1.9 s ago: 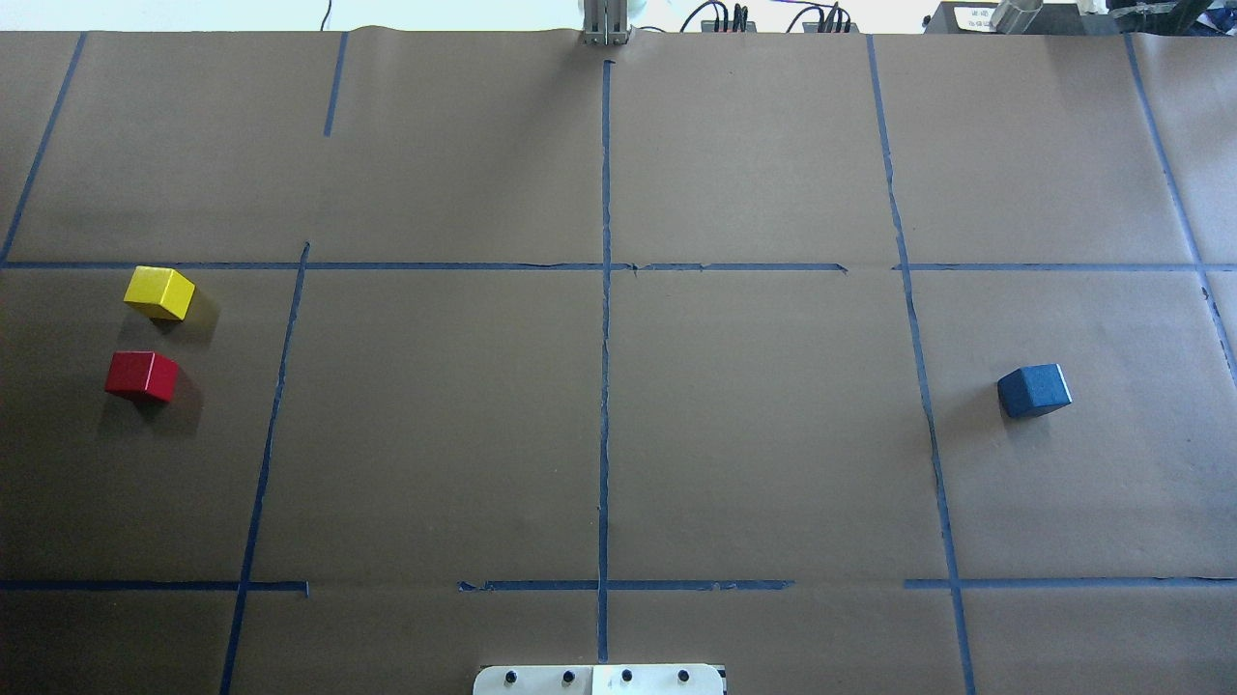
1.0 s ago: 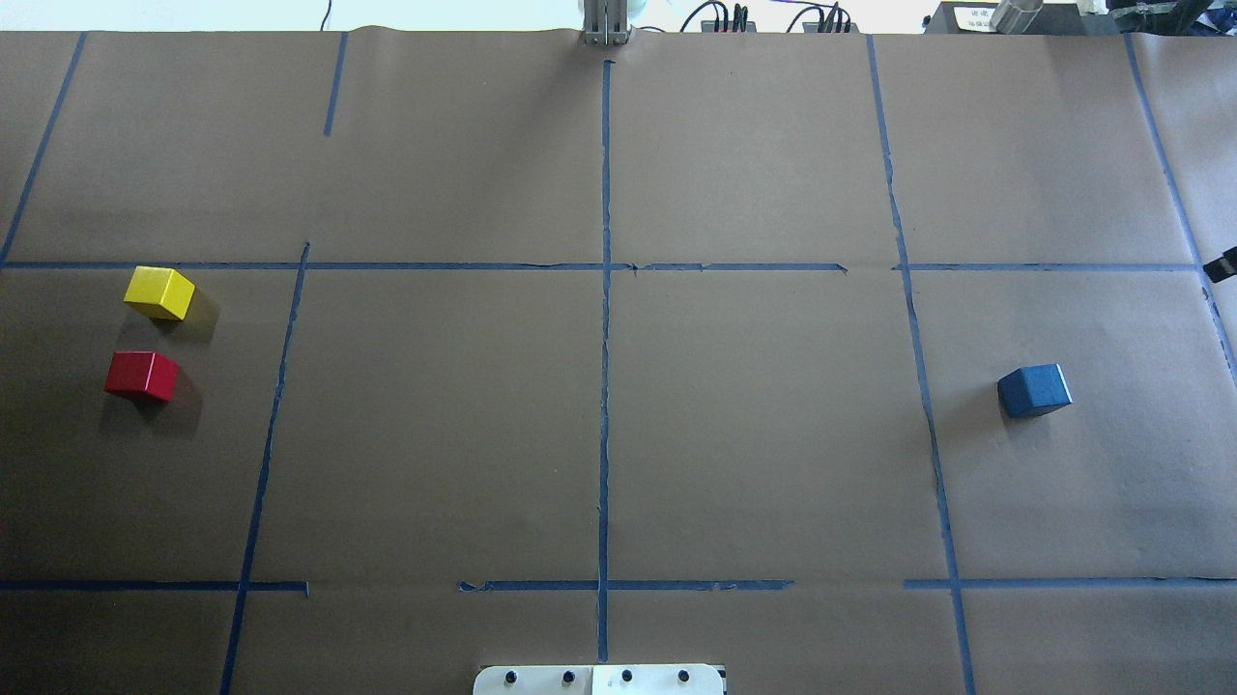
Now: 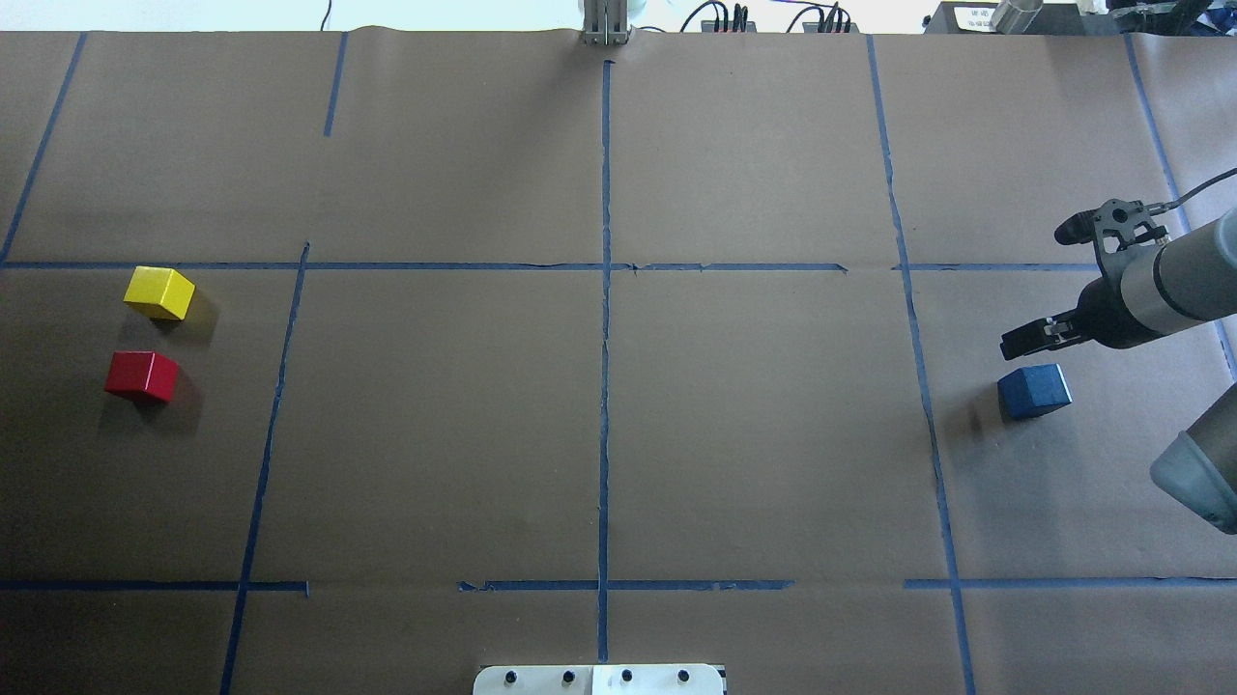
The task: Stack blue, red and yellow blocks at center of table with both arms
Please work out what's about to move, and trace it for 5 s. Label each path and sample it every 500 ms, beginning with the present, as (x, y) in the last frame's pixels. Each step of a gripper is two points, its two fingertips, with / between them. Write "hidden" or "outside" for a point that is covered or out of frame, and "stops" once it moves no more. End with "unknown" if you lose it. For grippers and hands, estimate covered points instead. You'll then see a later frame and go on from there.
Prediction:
blue block: (1034, 390) (1034, 390) (973, 370) (912, 350) (795, 347) (642, 356) (610, 361) stops
robot's right gripper: (1008, 354)/(1074, 338) (1012, 397)/(1078, 379) (1016, 409)/(1054, 398) (949, 375)/(987, 366) (744, 357)/(786, 356) (604, 369)/(646, 372) (586, 375)/(628, 378) (572, 376)/(624, 379) (558, 347)/(632, 353) (673, 257)/(750, 252) (970, 183)/(1038, 159)

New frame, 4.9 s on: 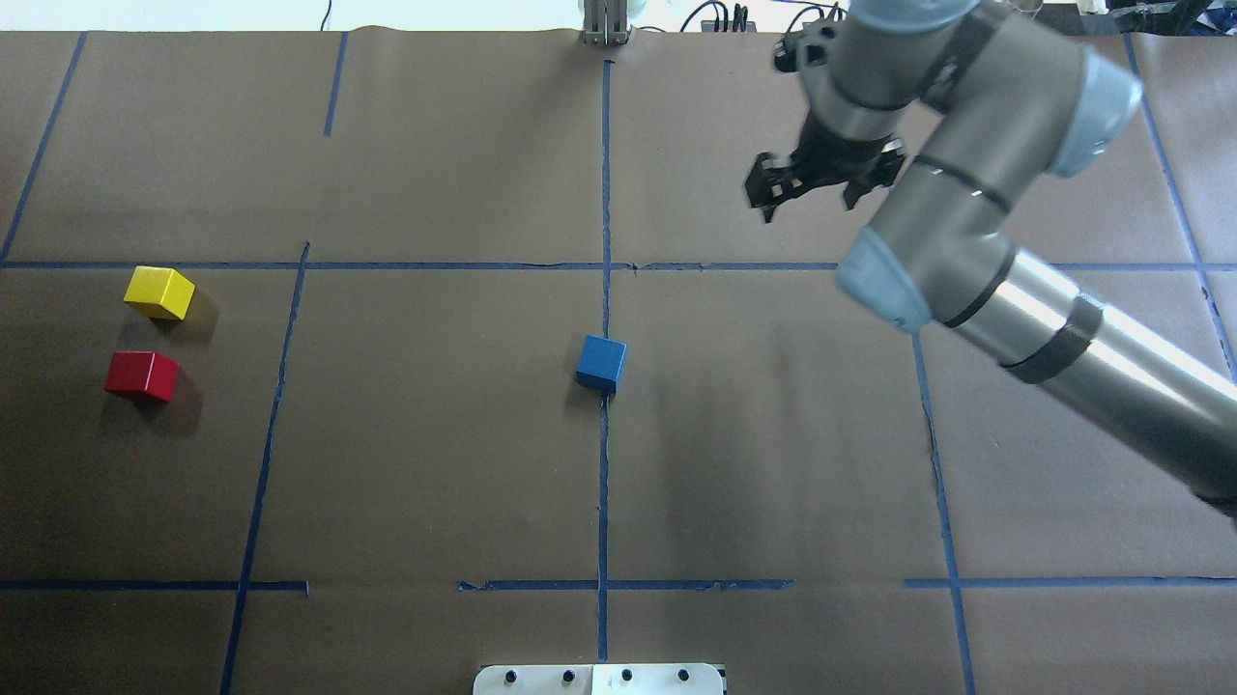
red block: (143, 376) (143, 376) (143, 376) (143, 376) (143, 376) (143, 376) (143, 376) (143, 376) (145, 376) (161, 367) (216, 335)
robot's left gripper: outside outside outside (40, 260)/(109, 274) (78, 251)/(145, 262) (85, 266)/(153, 271) (62, 332)/(135, 332) (95, 366)/(170, 365) (110, 390)/(181, 391) (138, 389)/(182, 390) (195, 351)/(239, 354)
robot's right gripper: (918, 187)/(989, 166) outside outside outside stops

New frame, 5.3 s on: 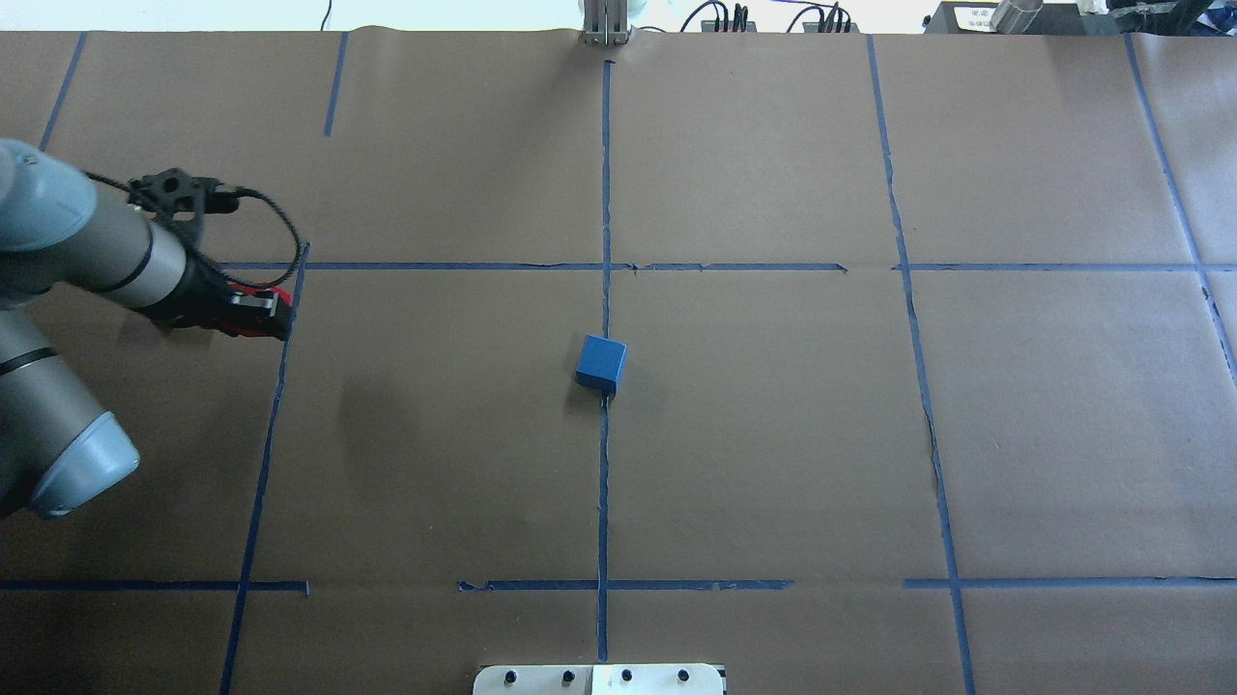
red block: (259, 313) (450, 327) (558, 337) (588, 358) (591, 370) (590, 360) (592, 350) stops
robot's left gripper: (270, 324)/(314, 328) (434, 337)/(479, 345) (546, 350)/(590, 362) (566, 370)/(608, 386) (572, 384)/(613, 400) (569, 371)/(611, 387) (569, 358)/(611, 373) (571, 357)/(613, 371) (582, 355)/(623, 368) (585, 359)/(626, 373) (582, 366)/(624, 379)

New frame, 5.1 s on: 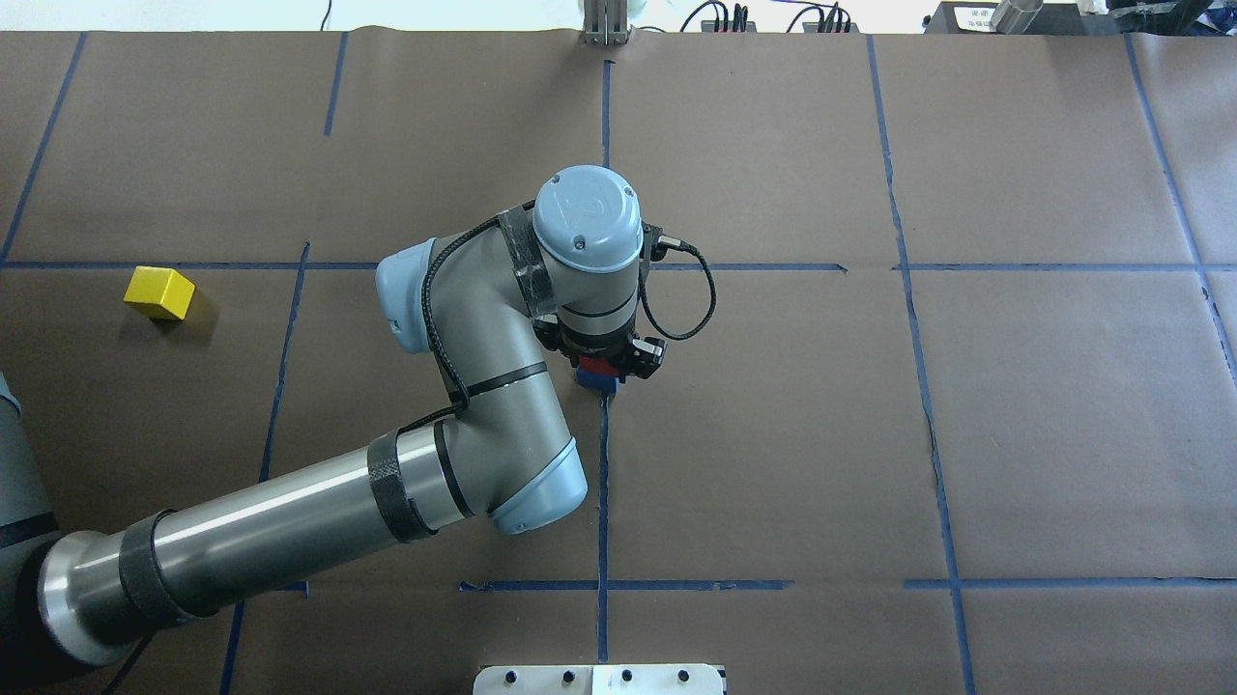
yellow block: (158, 293) (158, 293) (158, 293) (158, 293) hidden (158, 293) (158, 293) (158, 293) (169, 285) (189, 269) (280, 253)
robot's left gripper: (580, 362)/(622, 375) (568, 343)/(625, 360) (562, 336)/(633, 357) (461, 277)/(534, 295) (203, 240)/(271, 266) (75, 276)/(142, 296) (92, 278)/(158, 289) (119, 286)/(185, 294) (139, 304)/(198, 311) (162, 300)/(200, 305) (244, 239)/(285, 245)

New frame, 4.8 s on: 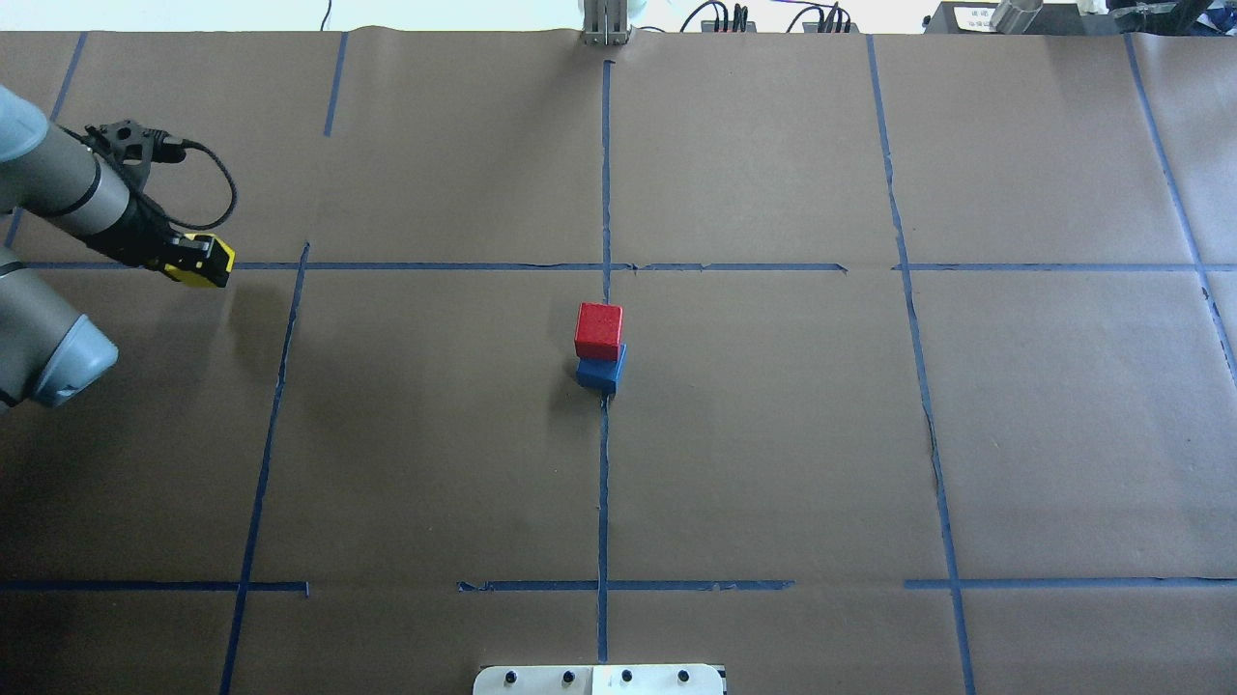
yellow block: (199, 261) (363, 245) (502, 263) (592, 294) (596, 308) (597, 318) stops
robot's left gripper: (188, 274)/(228, 279) (332, 239)/(374, 247) (519, 286)/(565, 297) (569, 306)/(615, 319) (573, 322)/(618, 335) (574, 329)/(619, 342) (573, 330)/(618, 344) (570, 329)/(625, 345) (561, 312)/(637, 334) (477, 267)/(556, 285) (217, 217)/(291, 241)

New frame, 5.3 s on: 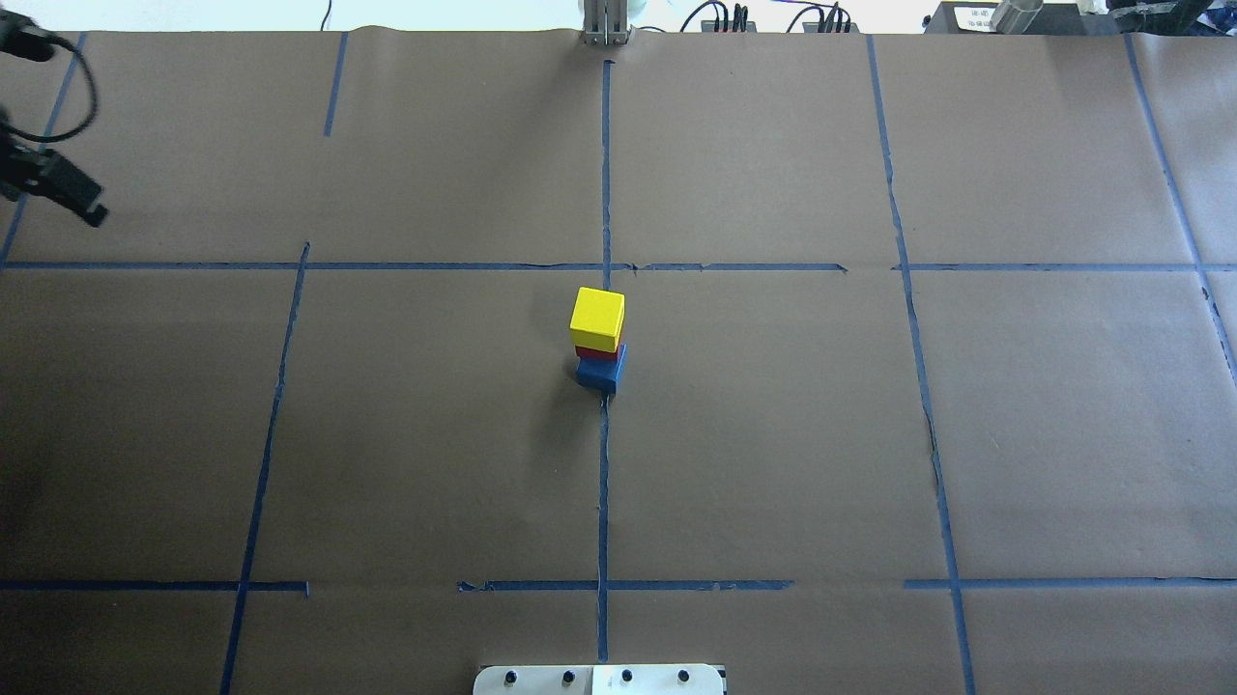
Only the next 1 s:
robot's left gripper: (22, 196)/(98, 220) outside outside

